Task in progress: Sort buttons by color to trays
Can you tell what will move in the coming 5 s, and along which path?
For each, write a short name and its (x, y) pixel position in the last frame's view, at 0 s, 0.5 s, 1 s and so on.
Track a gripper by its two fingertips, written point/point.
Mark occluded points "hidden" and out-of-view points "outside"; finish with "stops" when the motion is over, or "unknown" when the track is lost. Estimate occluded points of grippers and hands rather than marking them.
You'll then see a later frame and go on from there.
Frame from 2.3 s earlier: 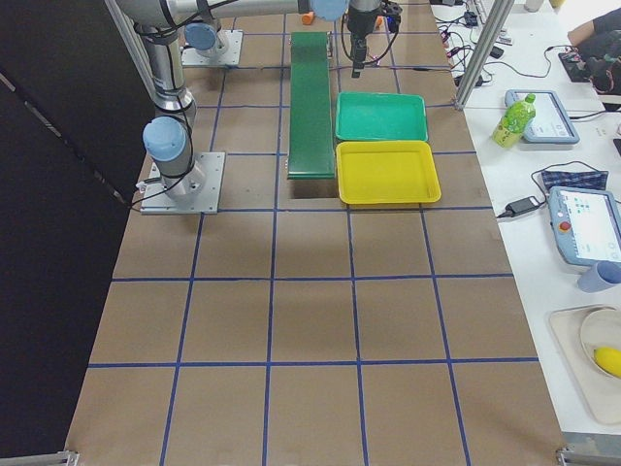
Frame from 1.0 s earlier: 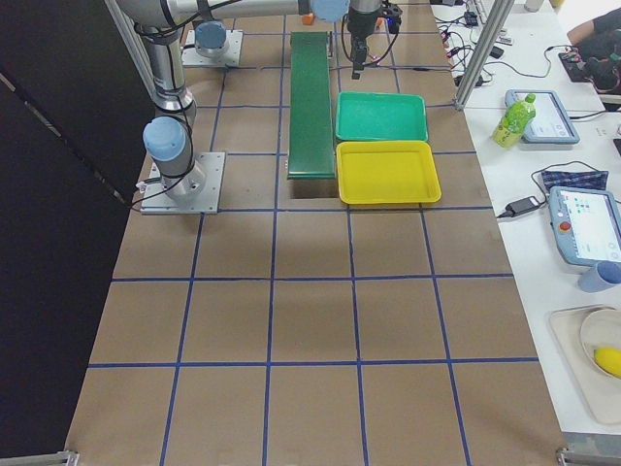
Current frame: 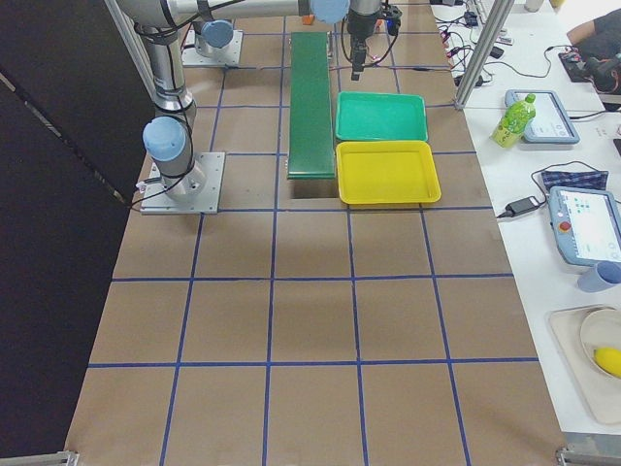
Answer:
robot's left gripper: outside/(359, 5) (366, 13)/(371, 22) (370, 21)/(376, 30) (371, 22)/(377, 30) (370, 19)/(373, 25) (349, 11)/(353, 16) (315, 17)/(322, 23) (302, 29)/(309, 35) (308, 36)/(316, 41) (305, 31)/(320, 41) (312, 15)/(324, 26)

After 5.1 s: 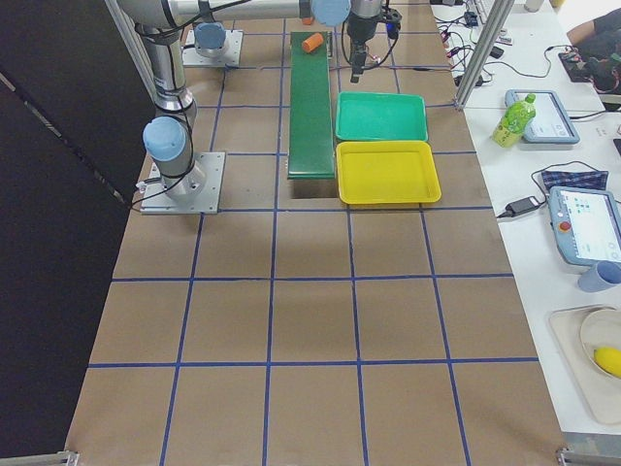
plain orange cylinder: (311, 43) (312, 45) (312, 47) (312, 49) (312, 52) (312, 54) (312, 57) (312, 59) (312, 62) (312, 64) hidden
robot's left gripper: (314, 11)/(326, 22) outside/(353, 7) (369, 6)/(374, 17) (367, 13)/(371, 24) (361, 17)/(364, 23) (363, 18)/(365, 23) (344, 23)/(345, 27) (317, 38)/(318, 43) (312, 39)/(312, 45) (316, 35)/(317, 44) (319, 18)/(321, 30)
robot's right gripper: (353, 63)/(354, 82) (353, 63)/(354, 82) (353, 63)/(354, 82) (353, 62)/(354, 81) (351, 63)/(353, 82) (351, 63)/(352, 81) (353, 61)/(354, 79) (351, 59)/(353, 78) (333, 64)/(333, 82) (309, 87)/(308, 105) (303, 94)/(308, 113)

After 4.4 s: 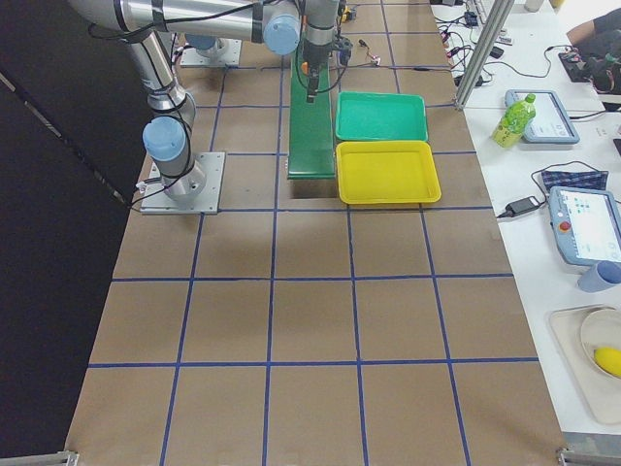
plain orange cylinder: (312, 64) hidden hidden hidden hidden hidden (312, 82) (312, 84) (312, 87) (312, 89) (312, 92)
robot's left gripper: (315, 37)/(315, 45) (319, 24)/(321, 35) (315, 3)/(315, 14) outside/(305, 8) (306, 4)/(305, 13) (305, 7)/(303, 14) (306, 10)/(303, 17) (309, 13)/(307, 19) (313, 11)/(312, 18) (312, 5)/(312, 12) (309, 21)/(311, 28)
robot's right gripper: (310, 82)/(310, 100) (304, 93)/(307, 111) (303, 98)/(313, 115) (307, 100)/(311, 118) (309, 100)/(311, 119) (312, 102)/(314, 121) (317, 105)/(319, 124) (317, 106)/(319, 124) (318, 106)/(320, 124) (320, 106)/(323, 124) (327, 104)/(329, 122)

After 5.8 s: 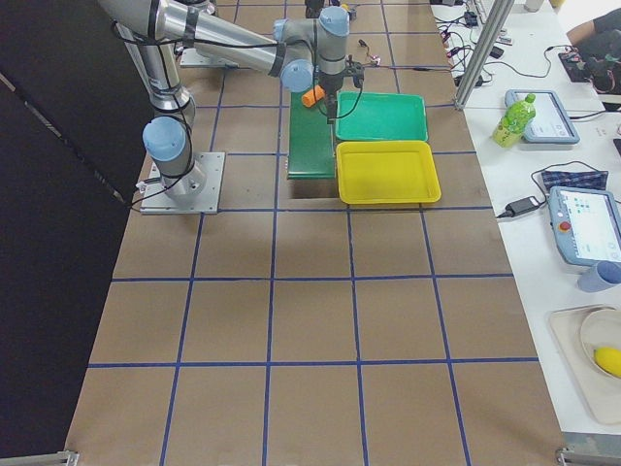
plain orange cylinder: (312, 96) (312, 99) (312, 102) (312, 105) (313, 108) (313, 110) (313, 114) (313, 117) (313, 120) (313, 123) (313, 126)
robot's left gripper: (307, 32)/(310, 41) (317, 14)/(320, 24) outside/(325, 8) (322, 1)/(320, 9) (320, 9)/(317, 16) (320, 11)/(319, 14) (325, 13)/(325, 15) (322, 24)/(322, 27) (315, 40)/(315, 44) (319, 31)/(319, 41) (335, 8)/(336, 19)

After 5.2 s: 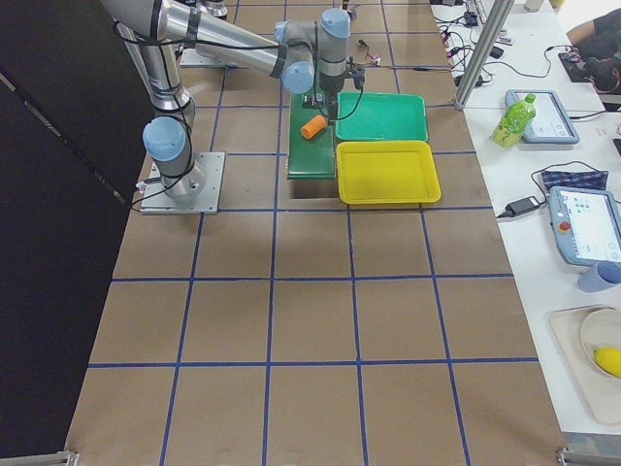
plain orange cylinder: (313, 127) (313, 131) (313, 134) (313, 138) (313, 141) (313, 145) (313, 148) (313, 152) (313, 156) (314, 159) (314, 163)
orange cylinder with white print: hidden hidden (308, 77) hidden hidden hidden hidden (309, 91) (309, 94) (309, 97) (309, 100)
green push button: (312, 102) (312, 105) (312, 108) (312, 111) (313, 111) (325, 110) (347, 110) (369, 110) (370, 115) stops
robot's left gripper: (343, 1)/(343, 10) outside/(346, 2) (347, 2)/(338, 7) (343, 8)/(331, 11) (347, 9)/(332, 11) (345, 10)/(332, 12) (342, 7)/(336, 9) (337, 1)/(331, 2) (322, 18)/(317, 19) (317, 38)/(310, 41) (317, 40)/(306, 44)
robot's right gripper: (328, 106)/(331, 124) (322, 96)/(325, 113) (312, 86)/(314, 103) (309, 101)/(310, 117) (312, 106)/(313, 120) (320, 105)/(321, 112) (353, 100)/(353, 108) (370, 103)/(372, 112) (368, 87)/(372, 105) (355, 73)/(359, 91) (323, 82)/(326, 101)

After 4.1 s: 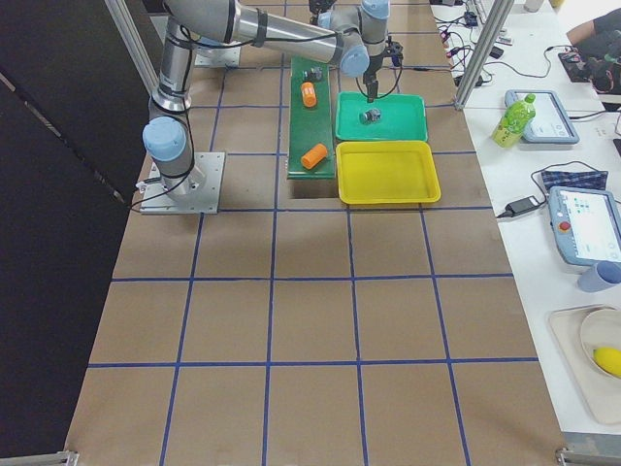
plain orange cylinder: (313, 156) (314, 160) (315, 164) (315, 171) (313, 190) (309, 216) (305, 242) (300, 253) (295, 262) (289, 270) (289, 270)
orange cylinder with white print: (309, 94) (309, 98) (309, 101) (309, 104) (309, 107) (309, 110) (309, 113) (309, 116) (309, 119) (309, 122) (309, 125)
green push button: (311, 75) (311, 77) (311, 80) (311, 83) (312, 86) (312, 89) (312, 92) (312, 94) (312, 97) (312, 100) (312, 103)
yellow push button: hidden hidden (345, 16) (345, 16) (345, 16) (345, 16) (345, 16) (344, 16) (342, 17) (340, 18) (332, 5)
robot's left gripper: (320, 21)/(314, 23) (317, 41)/(310, 43) (319, 37)/(306, 42) (333, 9)/(323, 18) outside/(340, 5) (353, 2)/(344, 9) (352, 9)/(342, 15) (349, 12)/(339, 18) (346, 16)/(335, 20) (343, 17)/(335, 21) (332, 7)/(329, 12)
robot's right gripper: (366, 84)/(370, 102) (352, 73)/(355, 92) (320, 85)/(323, 104) (315, 96)/(320, 114) (311, 87)/(315, 105) (312, 85)/(316, 101) (311, 85)/(315, 101) (309, 86)/(313, 103) (310, 90)/(313, 106) (311, 91)/(314, 107) (311, 95)/(315, 110)

